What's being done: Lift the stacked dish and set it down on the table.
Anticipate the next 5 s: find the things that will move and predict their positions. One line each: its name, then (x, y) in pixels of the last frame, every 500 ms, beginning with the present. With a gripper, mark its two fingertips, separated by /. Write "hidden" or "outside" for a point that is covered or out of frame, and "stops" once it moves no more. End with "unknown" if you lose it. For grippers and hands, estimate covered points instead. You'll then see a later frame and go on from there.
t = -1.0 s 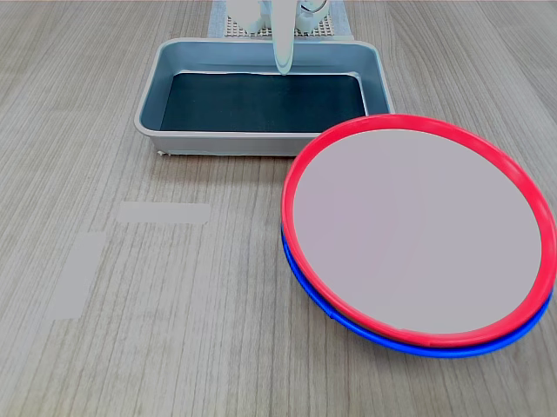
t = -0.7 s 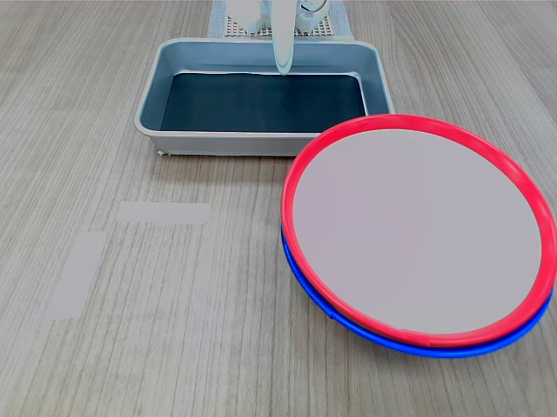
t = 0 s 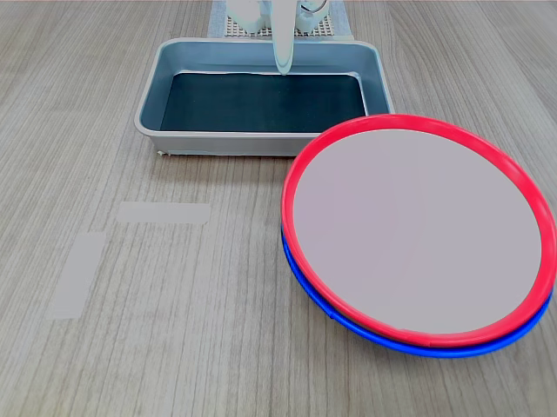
white dish with red rim: (419, 231) (419, 231) (419, 231) (419, 231) (423, 222) (434, 200) (445, 177) (223, 142) (131, 200) (130, 232) (131, 235)
white robot gripper: (284, 74)/(284, 67) (284, 74)/(284, 67) (307, 43)/(312, 33) (339, 93)/(358, 93) (344, 124)/(365, 129) (348, 116)/(366, 120) (351, 109)/(368, 112) (229, 90)/(228, 92) (156, 143)/(149, 148) (155, 177)/(150, 183) (171, 151)/(164, 165)

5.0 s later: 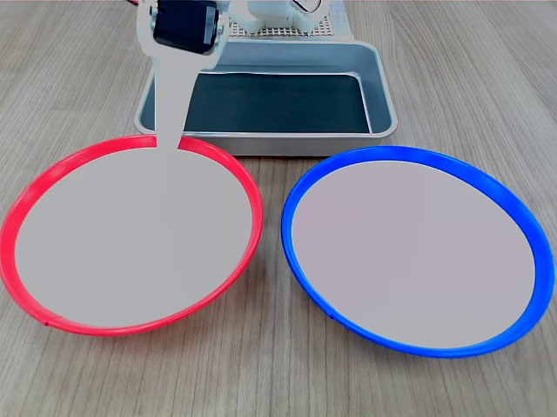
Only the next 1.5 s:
white robot gripper: (171, 151)/(164, 165) (235, 49)/(225, 38) (278, 69)/(277, 60) (272, 72)/(271, 65)

